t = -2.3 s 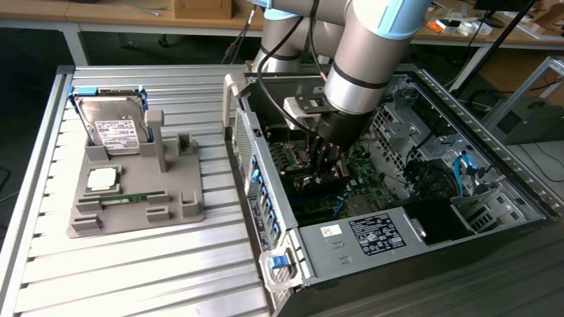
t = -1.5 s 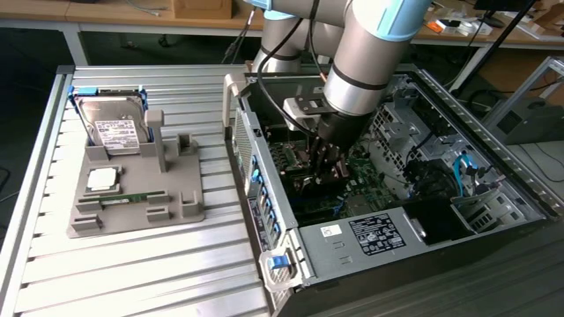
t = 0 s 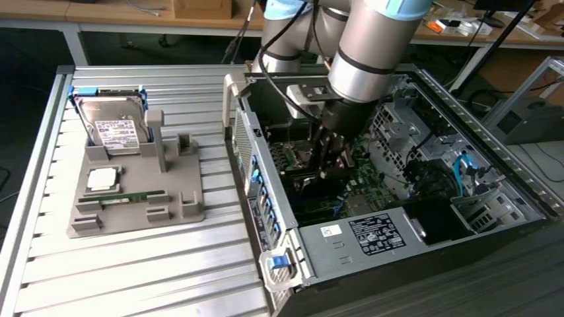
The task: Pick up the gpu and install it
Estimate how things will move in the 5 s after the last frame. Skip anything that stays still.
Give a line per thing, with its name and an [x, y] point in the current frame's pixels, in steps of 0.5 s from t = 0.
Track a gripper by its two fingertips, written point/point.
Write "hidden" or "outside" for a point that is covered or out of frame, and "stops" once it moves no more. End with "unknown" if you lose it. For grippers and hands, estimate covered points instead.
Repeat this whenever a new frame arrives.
gripper: [312, 166]/[318, 180] [313, 160]/[316, 166] [319, 157]/[319, 157] [329, 157]/[329, 157] [338, 157]/[338, 157] [341, 156]/[341, 156] [341, 156]/[341, 156] [340, 156]/[340, 157] [329, 158]/[330, 159] [317, 162]/[317, 162] [307, 168]/[307, 168]

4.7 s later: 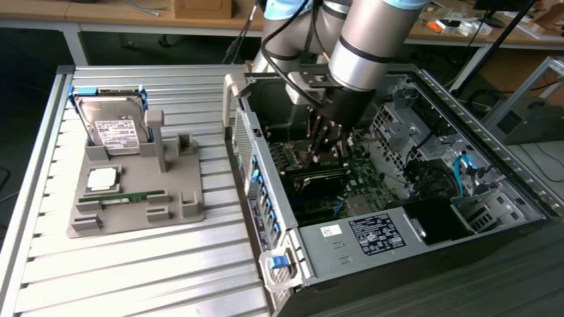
gripper: [311, 164]/[311, 165] [303, 170]/[304, 170] [295, 172]/[295, 172] [293, 174]/[293, 175] [290, 176]/[290, 176] [288, 177]/[288, 177] [287, 179]/[287, 179] stops

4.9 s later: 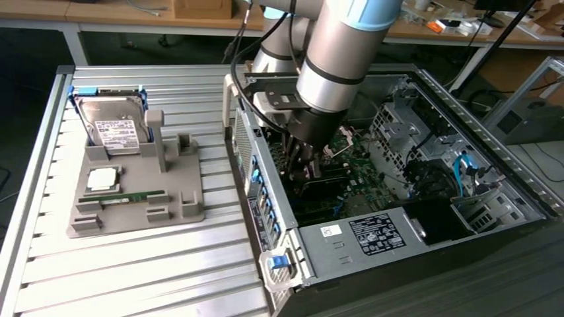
gripper: [286, 184]/[286, 184] [288, 178]/[288, 178] [296, 176]/[296, 176] [303, 173]/[303, 173] [308, 170]/[308, 170] [318, 166]/[318, 166] [327, 163]/[328, 163] [336, 160]/[336, 161] [344, 157]/[344, 158] [349, 156]/[349, 157] [349, 156]/[349, 156]

